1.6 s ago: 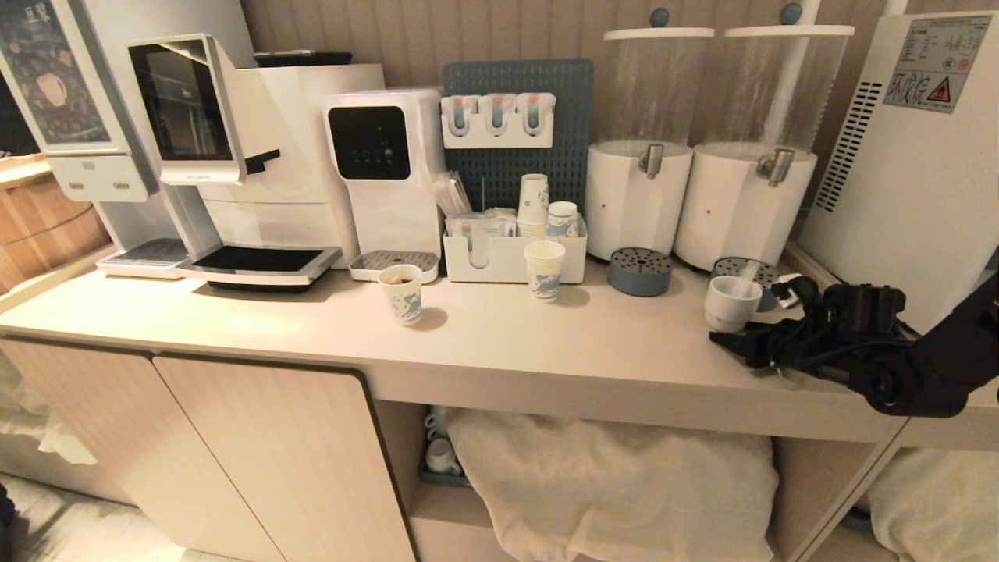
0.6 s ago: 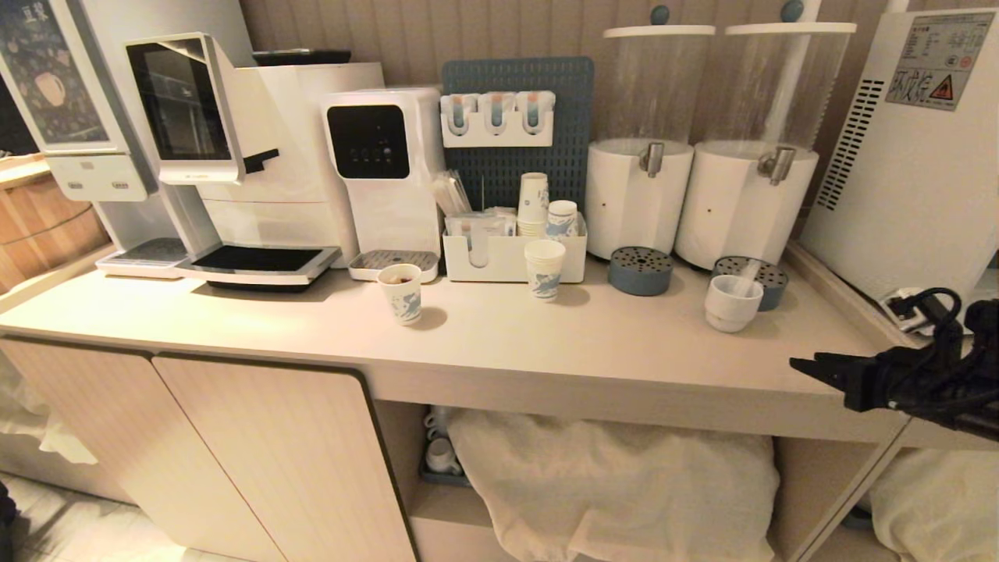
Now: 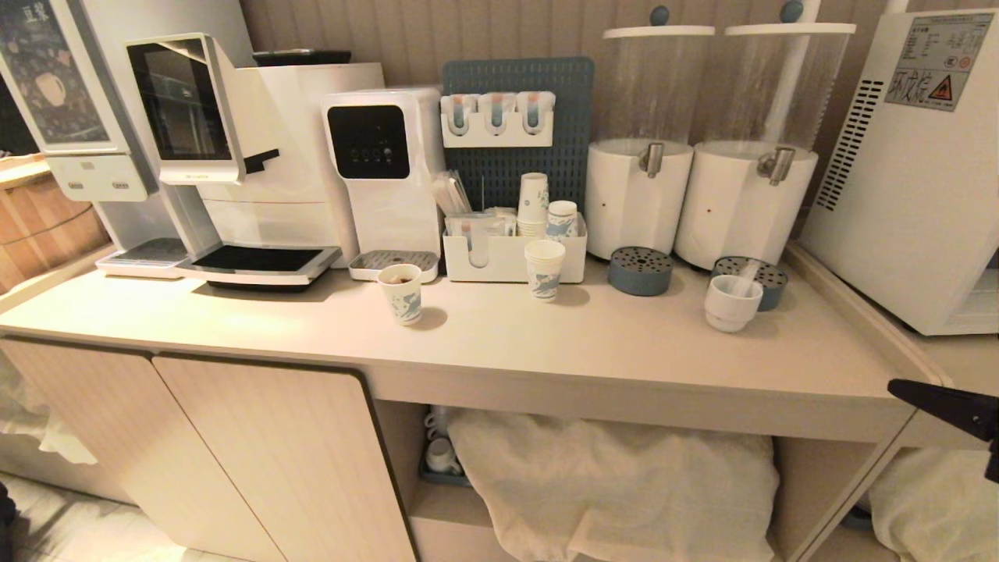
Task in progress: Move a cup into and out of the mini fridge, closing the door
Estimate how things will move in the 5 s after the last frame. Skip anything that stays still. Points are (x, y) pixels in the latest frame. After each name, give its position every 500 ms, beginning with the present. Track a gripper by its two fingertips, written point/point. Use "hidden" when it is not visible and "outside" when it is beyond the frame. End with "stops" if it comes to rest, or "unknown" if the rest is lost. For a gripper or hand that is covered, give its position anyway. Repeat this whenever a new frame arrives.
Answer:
robot's right gripper: (888, 395)/(889, 394) (951, 462)/(953, 461) outside outside outside outside outside outside stops

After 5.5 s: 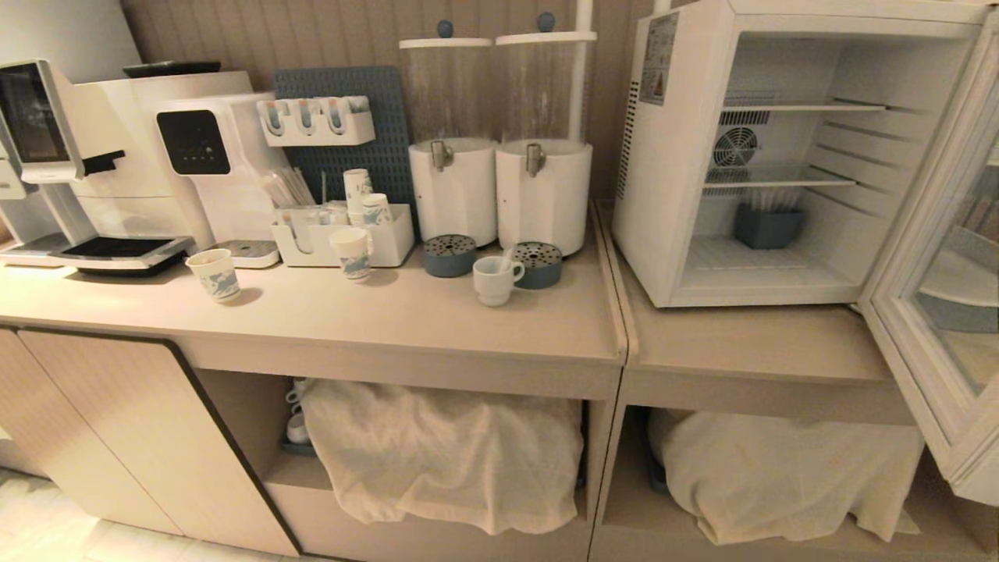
mini fridge glass door: (954, 265) (924, 248) (901, 243) (877, 240) (873, 239) stops
robot's right gripper: outside outside outside outside outside outside outside outside outside outside (932, 248)/(932, 248)

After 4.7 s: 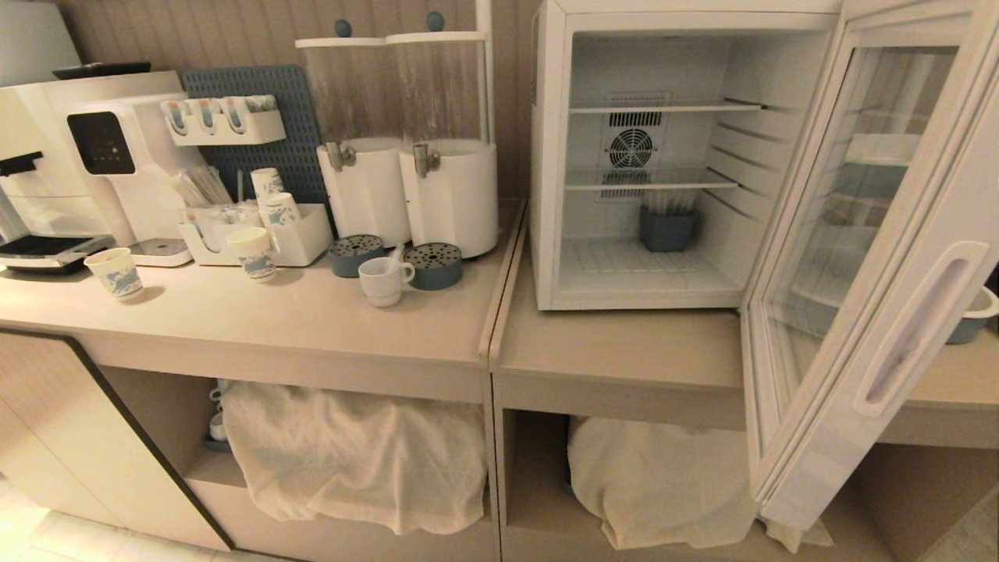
mini fridge glass door: (873, 239) (844, 230) (756, 203) (707, 176) (690, 164) stops
robot's right gripper: outside (873, 252)/(873, 252) (773, 217)/(774, 217) (706, 170)/(707, 171) (671, 174)/(672, 174) (692, 186)/(693, 187) (793, 185)/(795, 186) outside outside outside outside

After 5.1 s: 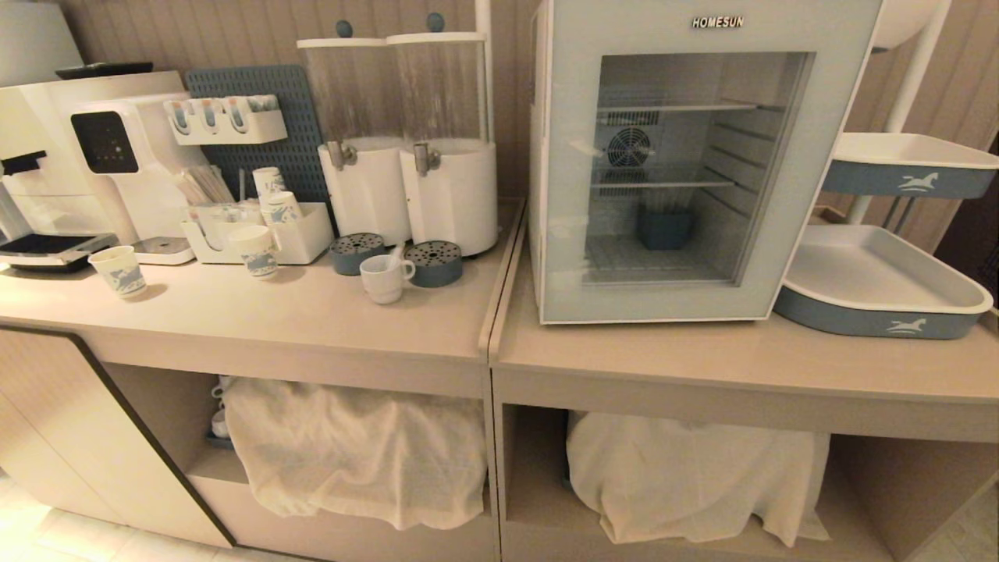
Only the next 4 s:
mini fridge glass door: (692, 162) (706, 162) (770, 162) (829, 162) (880, 162) (910, 164) (927, 170) (943, 176) (955, 181)

